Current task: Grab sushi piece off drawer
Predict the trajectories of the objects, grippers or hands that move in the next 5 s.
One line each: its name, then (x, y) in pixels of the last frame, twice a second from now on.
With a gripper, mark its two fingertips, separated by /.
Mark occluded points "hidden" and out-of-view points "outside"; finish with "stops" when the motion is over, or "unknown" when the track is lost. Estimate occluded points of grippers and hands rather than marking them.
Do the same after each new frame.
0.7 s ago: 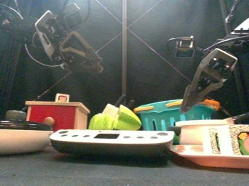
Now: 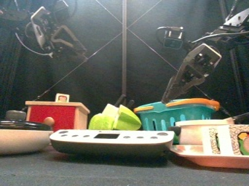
left gripper: (85, 61)/(87, 59) (73, 72)/(75, 71) (61, 84)/(63, 82) (55, 92)/(58, 90) (58, 95)/(60, 93) (61, 98)/(63, 96) (61, 98)/(63, 97) (61, 99)/(64, 97) (55, 104)/(60, 101) stops
right gripper: (165, 103)/(163, 101) (157, 101)/(155, 100) (149, 100)/(147, 98) (144, 99)/(142, 97) (141, 98)/(140, 96) (140, 97)/(138, 96) (140, 97)/(138, 96) (140, 97)/(138, 96) (140, 99)/(138, 97) stops

